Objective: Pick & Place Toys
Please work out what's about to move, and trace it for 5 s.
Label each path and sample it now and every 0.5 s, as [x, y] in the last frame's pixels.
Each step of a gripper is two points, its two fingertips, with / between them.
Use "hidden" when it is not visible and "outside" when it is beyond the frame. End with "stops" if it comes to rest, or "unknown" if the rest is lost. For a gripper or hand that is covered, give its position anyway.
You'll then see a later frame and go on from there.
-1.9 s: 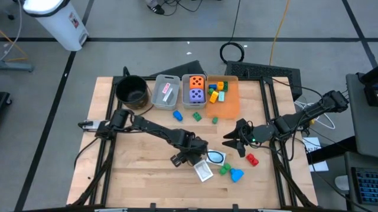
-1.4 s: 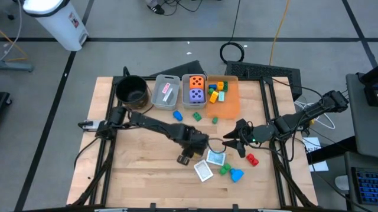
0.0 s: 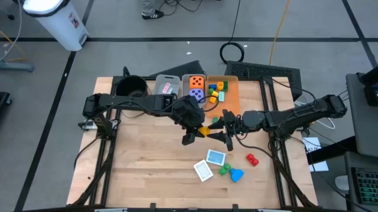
yellow toy block: [204, 131] [205, 129] [206, 127] [206, 127] [210, 119] [216, 106] [223, 95] [225, 91] [227, 88] hidden hidden
robot's left gripper: [205, 131]/[204, 136] [205, 128]/[205, 133] [206, 128]/[206, 133] [207, 126]/[206, 134] [201, 118]/[201, 127] [184, 86]/[184, 95] [172, 79]/[172, 89] [169, 85]/[169, 95] [169, 85]/[169, 95] [178, 83]/[179, 92] [180, 84]/[181, 93]
robot's right gripper: [207, 136]/[207, 129] [206, 134]/[206, 128] [206, 131]/[206, 126] [206, 130]/[206, 126] [211, 126]/[211, 122] [218, 109]/[219, 106] [221, 95]/[223, 92] [225, 90]/[228, 88] [231, 86]/[234, 84] [231, 81]/[233, 79] [231, 87]/[232, 85]

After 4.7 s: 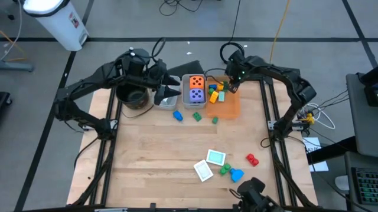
robot's left gripper: [180, 84]/[181, 93] [180, 85]/[181, 93] [180, 85]/[181, 93] [180, 85]/[180, 93] [180, 85]/[180, 93] [172, 84]/[173, 93] [158, 82]/[158, 91] [156, 84]/[152, 93] [166, 96]/[162, 104] [179, 108]/[178, 116] [186, 109]/[185, 116]
robot's right gripper: [232, 85]/[233, 82] [230, 88]/[231, 85] [229, 87]/[231, 84] [228, 86]/[232, 81] [228, 85]/[231, 79] [219, 80]/[222, 75] [207, 82]/[210, 77] [191, 97]/[193, 92] [188, 122]/[188, 116] [236, 146]/[237, 139] [251, 151]/[255, 144]

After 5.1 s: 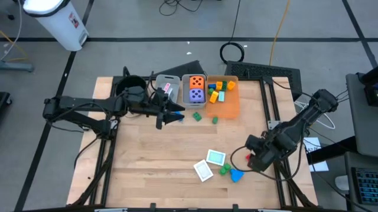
red toy block: [252, 160] [251, 158] [250, 157] hidden hidden [227, 135] [223, 115] [224, 95] [229, 88] [229, 89] [228, 94]
robot's right gripper: [251, 155]/[255, 148] [251, 161]/[255, 155] [248, 163]/[252, 157] [249, 159]/[253, 156] [242, 160]/[244, 157] [228, 141]/[229, 138] [219, 116]/[221, 113] [221, 93]/[224, 90] [224, 86]/[228, 85] [227, 90]/[230, 89] [225, 94]/[228, 92]

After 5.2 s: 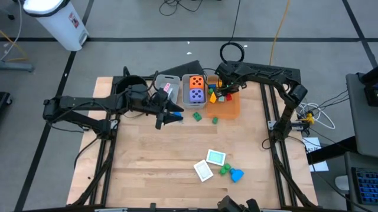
robot's left gripper: [184, 110]/[183, 118] [184, 109]/[183, 116] [184, 108]/[184, 115] [184, 107]/[184, 114] [184, 107]/[183, 114] [184, 108]/[183, 115] [182, 115]/[182, 122] [180, 119]/[182, 127] stops
robot's right gripper: [225, 95]/[228, 94] [227, 97]/[230, 96] [226, 96]/[230, 96] [226, 97]/[230, 96] [224, 93]/[229, 93] [221, 84]/[226, 84] [205, 101]/[208, 97] [219, 133]/[220, 127] [231, 157]/[230, 150] [241, 181]/[238, 175] [240, 179]/[238, 172]

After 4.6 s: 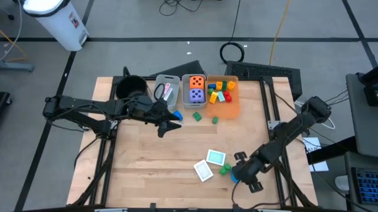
large blue toy block: [236, 175] [236, 175] [236, 175] [236, 175] [235, 174] [231, 173] [229, 173] [228, 174] [228, 175] stops
robot's right gripper: [242, 182]/[239, 175] [240, 178]/[238, 172] [243, 178]/[240, 168] [243, 178]/[239, 167] [240, 178]/[236, 168] [238, 173]/[237, 169] [239, 174]/[238, 172] [240, 177]/[238, 169] [235, 177]/[233, 170] [231, 180]/[227, 170] [231, 180]/[226, 170]

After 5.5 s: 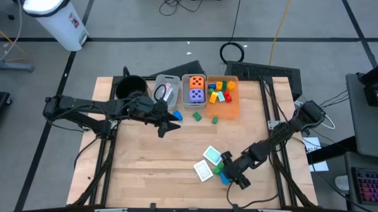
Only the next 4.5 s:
large blue toy block: [226, 178] [222, 180] [220, 181] [222, 184] [222, 174] [223, 141] [223, 109] [224, 95] [223, 98] [221, 102]
robot's left gripper: [179, 120]/[181, 127] [179, 120]/[181, 127] [179, 120]/[181, 127] [179, 120]/[181, 127] [179, 120]/[181, 127] [180, 119]/[182, 126] [180, 119]/[182, 126] [181, 117]/[183, 124] [181, 113]/[183, 119] [180, 110]/[183, 116]
robot's right gripper: [230, 182]/[224, 172] [227, 183]/[223, 174] [225, 181]/[223, 177] [225, 180]/[225, 180] [222, 172]/[222, 172] [215, 136]/[215, 136] [222, 101]/[222, 101] [232, 93]/[232, 93] [228, 98]/[228, 98] [226, 101]/[226, 101]

